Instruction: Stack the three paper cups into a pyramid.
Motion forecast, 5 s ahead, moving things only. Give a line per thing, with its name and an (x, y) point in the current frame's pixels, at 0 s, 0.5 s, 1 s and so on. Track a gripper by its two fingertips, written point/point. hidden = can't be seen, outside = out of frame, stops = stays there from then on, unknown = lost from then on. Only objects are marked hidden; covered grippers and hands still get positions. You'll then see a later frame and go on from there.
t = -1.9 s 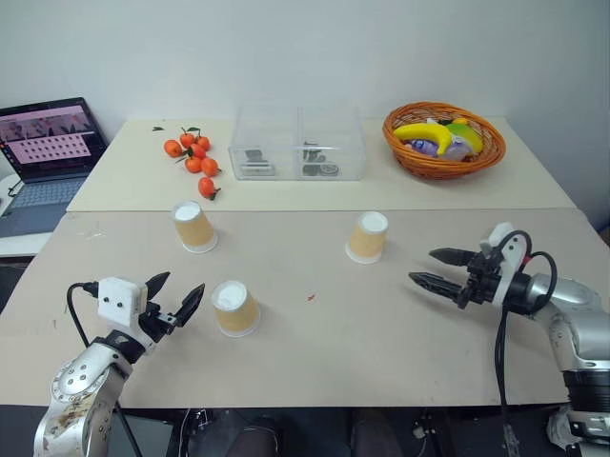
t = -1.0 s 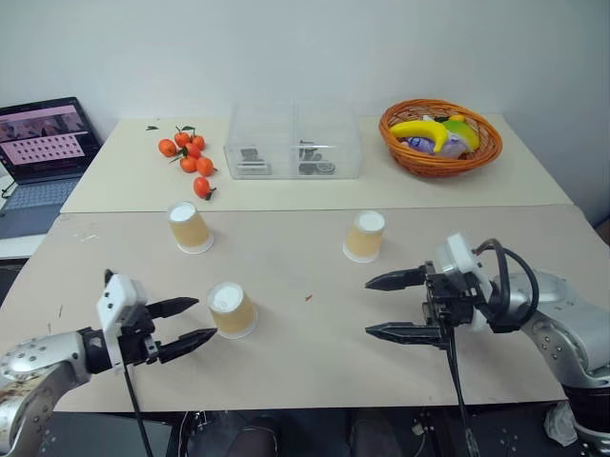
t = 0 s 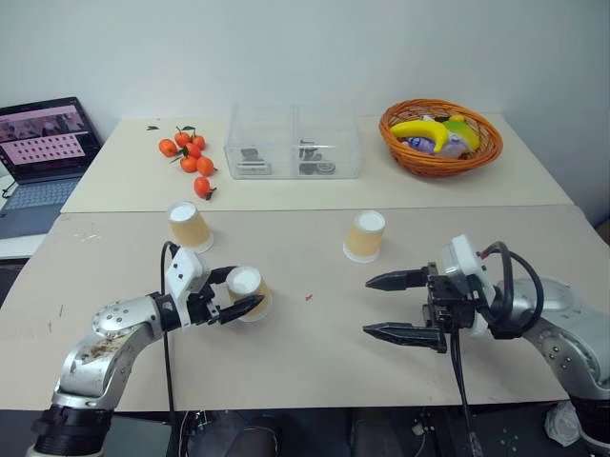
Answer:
tan paper cup: (249, 294) (267, 276) (315, 288) (319, 289) (319, 295) stops
tan paper cup: (193, 228) (193, 228) (193, 228) (193, 228) (193, 228) (193, 228) (193, 228) (199, 223) (198, 222) (219, 242) (241, 263)
left gripper: (238, 267)/(265, 296) (255, 249)/(282, 273) (310, 259)/(330, 289) (326, 257)/(339, 294) (275, 211)/(301, 244) (168, 224)/(209, 224) (153, 225)/(193, 222) (157, 221)/(195, 220) (175, 210)/(213, 212) (204, 224)/(237, 236) (233, 237)/(260, 260)
right gripper: (365, 284)/(362, 328) (364, 282)/(360, 325) (368, 283)/(362, 327) (386, 268)/(376, 306) (384, 267)/(375, 305) (372, 267)/(365, 305) (371, 257)/(361, 295) (378, 225)/(361, 257) stops

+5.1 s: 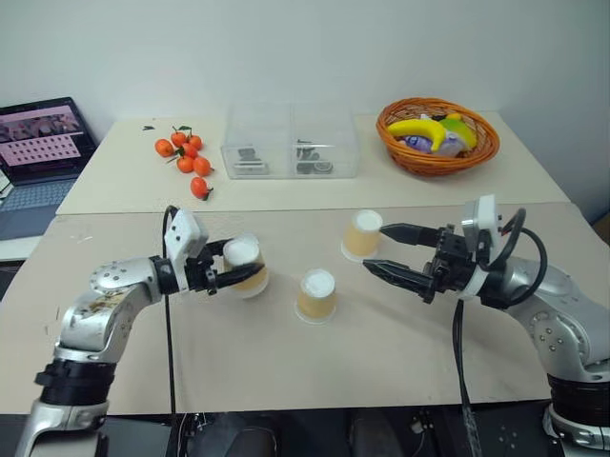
tan paper cup: (245, 267) (271, 284) (276, 288) (281, 297) (281, 297) (281, 297) (281, 297) (281, 297) (278, 297) stops
tan paper cup: (363, 236) (363, 236) (363, 236) (363, 236) (363, 236) (363, 236) (363, 236) (360, 236) (352, 220) (344, 204) (325, 224)
left gripper: (238, 240)/(265, 265) (267, 256)/(290, 286) (274, 260)/(296, 289) (274, 261)/(294, 296) (231, 237)/(255, 266) (201, 256)/(232, 277) (252, 284)/(274, 319) (257, 265)/(279, 302) (244, 268)/(267, 301) (231, 271)/(255, 300) (234, 274)/(257, 304)
right gripper: (379, 229)/(362, 262) (376, 231)/(360, 265) (380, 229)/(363, 261) (382, 229)/(364, 261) (386, 228)/(368, 258) (397, 222)/(375, 246) (383, 215)/(363, 240) (378, 214)/(356, 239) (364, 191)/(348, 217) (349, 167)/(340, 195) (322, 178)/(324, 210)

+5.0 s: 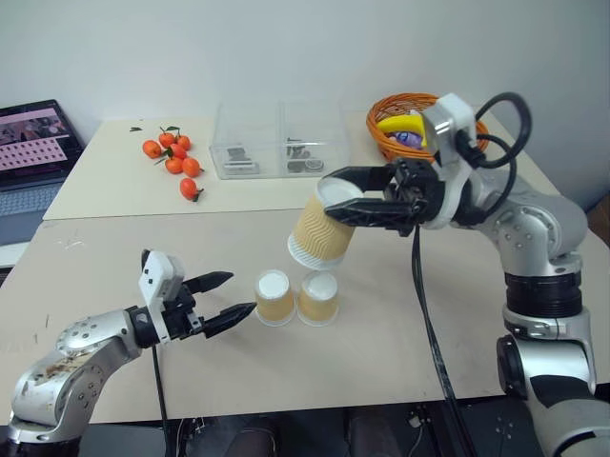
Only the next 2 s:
tan paper cup: (325, 224) (295, 256) (295, 264) stops
left gripper: (234, 274)/(257, 304) (239, 270)/(262, 301) (241, 269)/(265, 299) (237, 263)/(262, 290) (234, 256)/(258, 282)
right gripper: (322, 178)/(324, 210) (286, 217)/(287, 252) (284, 227)/(284, 262) (319, 219)/(319, 255) (354, 212)/(355, 248)

